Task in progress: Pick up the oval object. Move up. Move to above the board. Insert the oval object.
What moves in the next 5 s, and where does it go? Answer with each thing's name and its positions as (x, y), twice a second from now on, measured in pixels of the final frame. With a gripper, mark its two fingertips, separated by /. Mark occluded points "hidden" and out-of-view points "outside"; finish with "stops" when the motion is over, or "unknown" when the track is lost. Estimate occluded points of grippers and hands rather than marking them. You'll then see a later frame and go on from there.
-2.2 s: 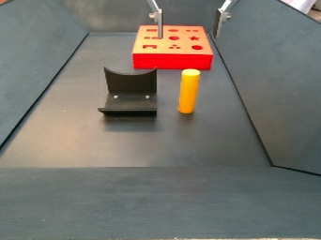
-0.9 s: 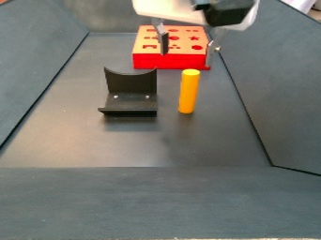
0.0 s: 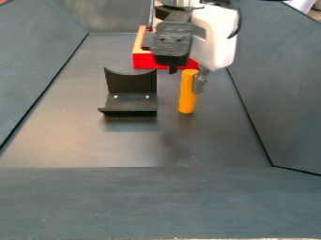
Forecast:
yellow oval peg: (189, 91) (189, 92) (189, 92) (190, 93) (188, 90) (187, 86) (186, 74) (182, 45) (177, 17) hidden hidden
gripper: (174, 74)/(196, 91) (179, 71)/(191, 90) (189, 74)/(203, 94) (191, 76)/(196, 85) (190, 74)/(196, 83) (187, 71)/(192, 80) (188, 55)/(194, 64) (183, 30)/(190, 37) outside outside outside

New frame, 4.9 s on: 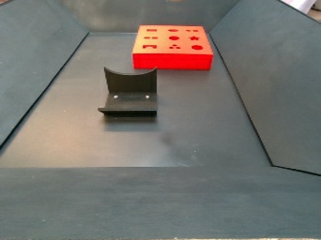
yellow oval peg: hidden hidden hidden hidden hidden (179, 1) (179, 4) (178, 8) (176, 10) (174, 13) (173, 16)
gripper: outside outside outside outside outside outside outside outside outside outside (166, 5)/(178, 4)

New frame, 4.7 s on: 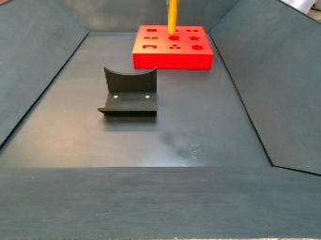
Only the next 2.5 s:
yellow oval peg: (173, 15) (173, 17) (173, 19) (174, 21) (175, 25) (176, 30)
gripper: (166, 2)/(178, 2) (166, 5)/(178, 5) (167, 8)/(179, 7) (168, 10)/(180, 9) (169, 12)/(180, 11) (170, 19)/(182, 18)

